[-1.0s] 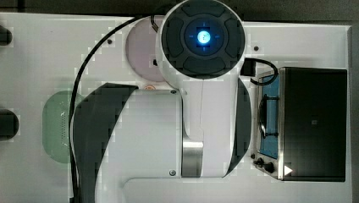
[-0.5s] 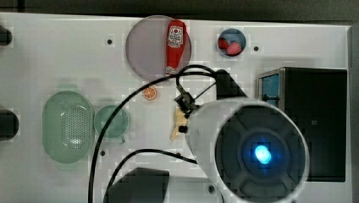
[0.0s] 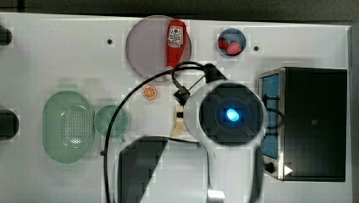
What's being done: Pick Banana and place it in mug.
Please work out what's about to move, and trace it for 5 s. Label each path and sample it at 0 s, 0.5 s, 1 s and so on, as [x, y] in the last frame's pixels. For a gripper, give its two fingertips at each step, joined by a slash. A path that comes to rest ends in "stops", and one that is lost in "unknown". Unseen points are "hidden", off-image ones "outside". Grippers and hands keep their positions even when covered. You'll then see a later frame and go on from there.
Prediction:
gripper: [211, 128]/[186, 103] [207, 123]/[183, 112] [209, 118]/[185, 113] [202, 120]/[180, 116] [192, 127]/[180, 125] [194, 117]/[182, 115] [193, 97]/[177, 95] [155, 110]/[138, 106] [91, 130]/[76, 126] [104, 126]/[92, 122] [118, 134]/[98, 126]

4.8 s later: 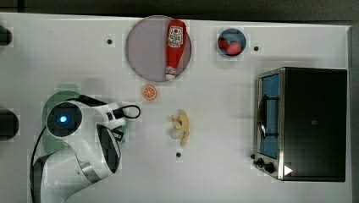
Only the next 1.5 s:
gripper: [115, 133]/[101, 128] [119, 127]/[95, 116] [130, 111]/[102, 94] [211, 119]/[183, 85]

